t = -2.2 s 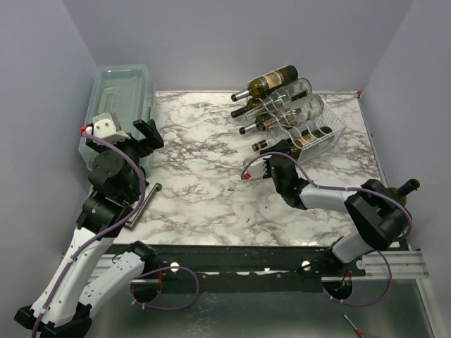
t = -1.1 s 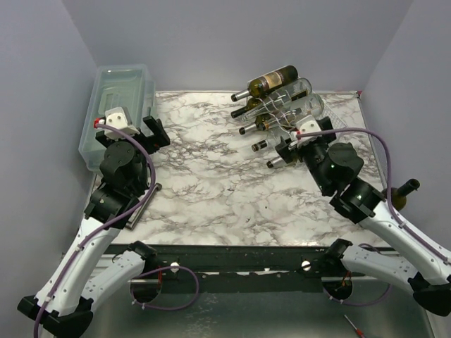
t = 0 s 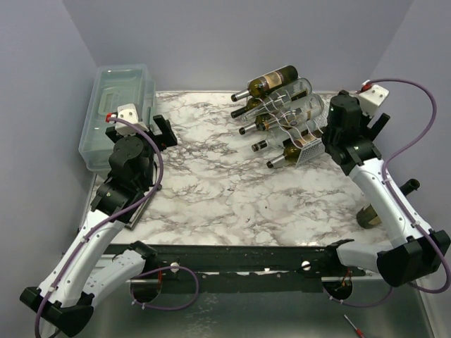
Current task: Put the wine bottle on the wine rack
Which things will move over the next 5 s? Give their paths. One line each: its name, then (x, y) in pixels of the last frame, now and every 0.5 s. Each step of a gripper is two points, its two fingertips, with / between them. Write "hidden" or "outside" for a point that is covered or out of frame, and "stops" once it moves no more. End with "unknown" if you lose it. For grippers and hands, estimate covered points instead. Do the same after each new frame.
robot's left gripper: (137, 127)/(167, 120) (150, 128)/(180, 123) (155, 129)/(184, 126) (157, 130)/(186, 127) (158, 131)/(188, 128) (161, 132)/(189, 130) (159, 130)/(189, 128) (167, 131)/(196, 131) stops
robot's right gripper: (349, 110)/(375, 126) (400, 131)/(423, 157) (406, 150)/(430, 177) (406, 163)/(424, 191) (405, 162)/(424, 189) (399, 151)/(422, 175) (407, 150)/(431, 177) (410, 162)/(430, 191) (401, 170)/(416, 198) (406, 171)/(420, 197) (402, 175)/(407, 181)

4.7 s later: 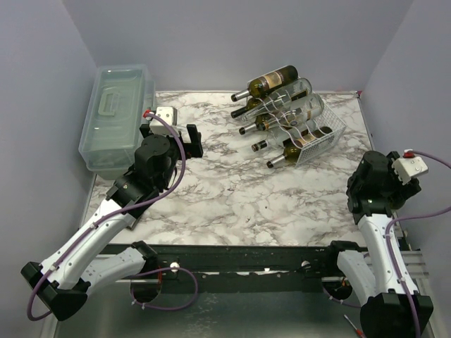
dark green wine bottle: hidden hidden (363, 164) (347, 130) (328, 113) (314, 121) (314, 126) (311, 128) (311, 129) (309, 131) (303, 135)
robot's right gripper: (403, 172)/(416, 192) (395, 168)/(401, 173) (369, 131)/(378, 133) (322, 110)/(330, 105) (297, 106)/(301, 99) (284, 120)/(285, 113) (283, 130)/(283, 123) (282, 133)/(282, 127) (282, 141)/(281, 131) (278, 147)/(279, 124) (275, 142)/(290, 117)

